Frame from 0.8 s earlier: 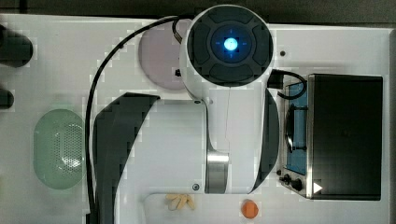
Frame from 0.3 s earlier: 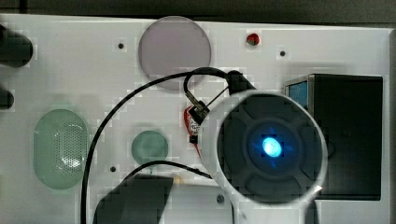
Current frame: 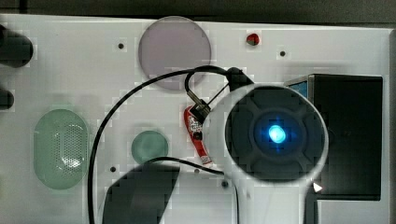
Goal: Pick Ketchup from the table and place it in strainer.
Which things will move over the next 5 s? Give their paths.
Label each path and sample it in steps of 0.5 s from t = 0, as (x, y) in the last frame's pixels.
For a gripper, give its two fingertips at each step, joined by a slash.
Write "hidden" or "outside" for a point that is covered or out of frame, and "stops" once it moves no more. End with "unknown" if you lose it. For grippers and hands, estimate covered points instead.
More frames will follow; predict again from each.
red ketchup bottle: (197, 132) (197, 132) (197, 132) (197, 132) hidden hidden hidden hidden (98, 124) (82, 136) (67, 147)
gripper: (238, 152)/(206, 120) (224, 150)/(194, 134) (218, 137)/(189, 133) (215, 128)/(187, 128) (212, 130)/(187, 132) (206, 137)/(188, 139) (210, 133)/(191, 136) (195, 120)/(170, 123) (120, 126)/(93, 129) (65, 147)/(41, 148) (77, 152)/(48, 149)

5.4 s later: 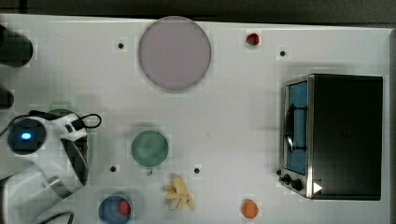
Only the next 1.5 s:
gripper: (78, 150)/(48, 143) (59, 148)/(19, 137) (109, 137)/(69, 115) (224, 124)/(199, 89)

